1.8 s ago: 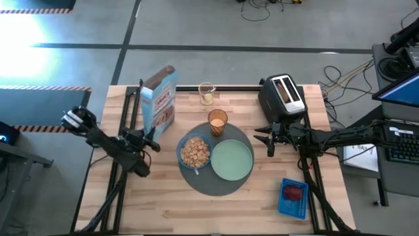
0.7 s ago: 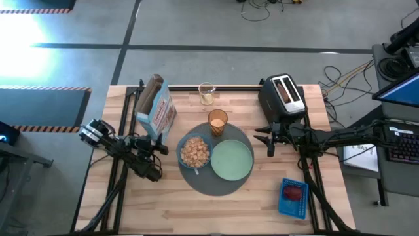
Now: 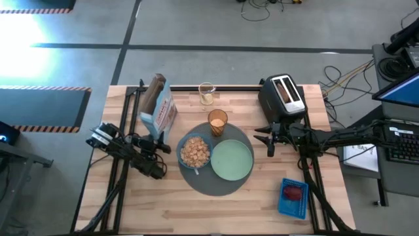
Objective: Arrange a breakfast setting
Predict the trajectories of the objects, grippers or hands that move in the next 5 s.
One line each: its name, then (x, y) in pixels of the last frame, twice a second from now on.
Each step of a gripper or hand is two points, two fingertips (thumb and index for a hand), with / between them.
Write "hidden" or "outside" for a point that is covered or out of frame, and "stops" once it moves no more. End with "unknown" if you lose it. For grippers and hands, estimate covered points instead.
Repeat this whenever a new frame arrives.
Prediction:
blue cereal box: (158, 110) (158, 111) (149, 100) (141, 97) (137, 95) (135, 94) stops
robot's left gripper: (158, 130)/(163, 132) (160, 131)/(163, 131) (152, 122)/(155, 122) (145, 118)/(148, 117) (141, 117)/(144, 116) (138, 118)/(143, 116) (135, 120)/(142, 117) (136, 123)/(145, 121) (138, 130)/(148, 128) (146, 138)/(156, 138) (163, 148)/(171, 153)

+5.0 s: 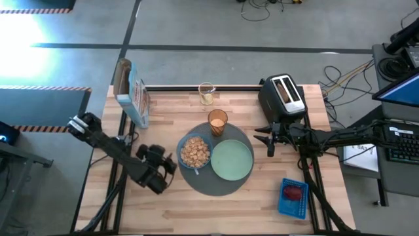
robot's left gripper: (163, 148)/(171, 153) (180, 163)/(186, 173) (200, 175)/(202, 187) (192, 159)/(192, 172) (181, 145)/(183, 156) (178, 141)/(180, 151) (175, 137)/(179, 148) (171, 131)/(175, 142) (169, 129)/(173, 139) (166, 126)/(170, 136) (164, 125)/(169, 135)

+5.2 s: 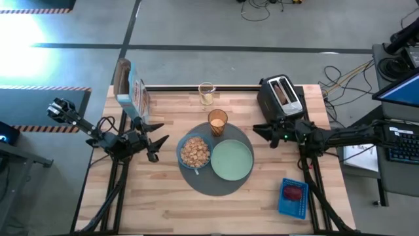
robot's right gripper: (253, 129)/(253, 127) (256, 114)/(258, 112) (267, 108)/(272, 106) (274, 107)/(278, 105) (278, 104)/(285, 101) (277, 100)/(283, 98) (280, 97)/(286, 95) (279, 99)/(284, 97) (277, 99)/(281, 97) stops

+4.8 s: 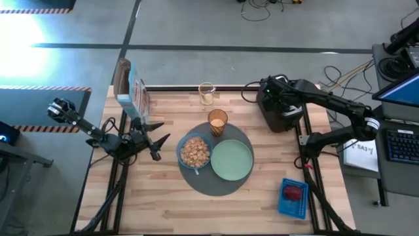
brown toast slice: hidden hidden (276, 79) hidden (240, 130) (234, 155) hidden hidden hidden hidden (236, 155)
robot's right gripper: (278, 99)/(279, 98) (280, 92)/(280, 92) (278, 82)/(278, 82) (259, 104)/(260, 104) (246, 130)/(246, 130) (239, 152)/(239, 152) (245, 146)/(245, 146) (245, 146)/(245, 146) (239, 153)/(241, 150) (238, 154)/(241, 150) (266, 189)/(269, 185)

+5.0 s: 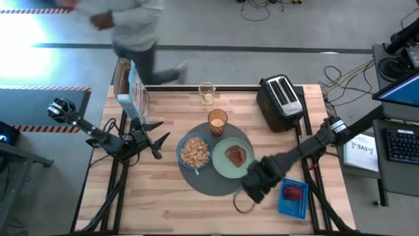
hand on the right: (91, 18)/(92, 23) (30, 79)/(29, 85) outside outside outside outside outside outside outside outside outside
robot's left gripper: (164, 123)/(169, 132) (163, 122)/(169, 131) (166, 126)/(171, 133) (169, 128)/(174, 135) stops
robot's right gripper: (266, 189)/(269, 185) (282, 196)/(286, 190) (300, 190)/(301, 183) (297, 188)/(298, 182) (296, 190)/(300, 183) (292, 194)/(296, 185) (286, 201)/(291, 192) (292, 200)/(297, 191) (299, 197)/(302, 187) (296, 202)/(299, 192) (293, 201)/(296, 191)

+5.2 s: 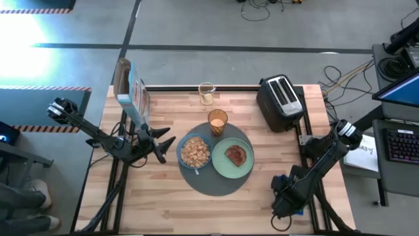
red apple: hidden hidden hidden hidden hidden hidden hidden hidden (263, 166) (244, 161) (232, 158)
robot's right gripper: (291, 195)/(295, 185) (289, 194)/(291, 184) (289, 191)/(297, 185) (280, 189)/(290, 187) (278, 189)/(287, 187) (276, 185)/(285, 183) (278, 186)/(284, 184) (284, 185)/(290, 183) (264, 168)/(268, 165) (239, 163)/(243, 159) (231, 165)/(236, 159)

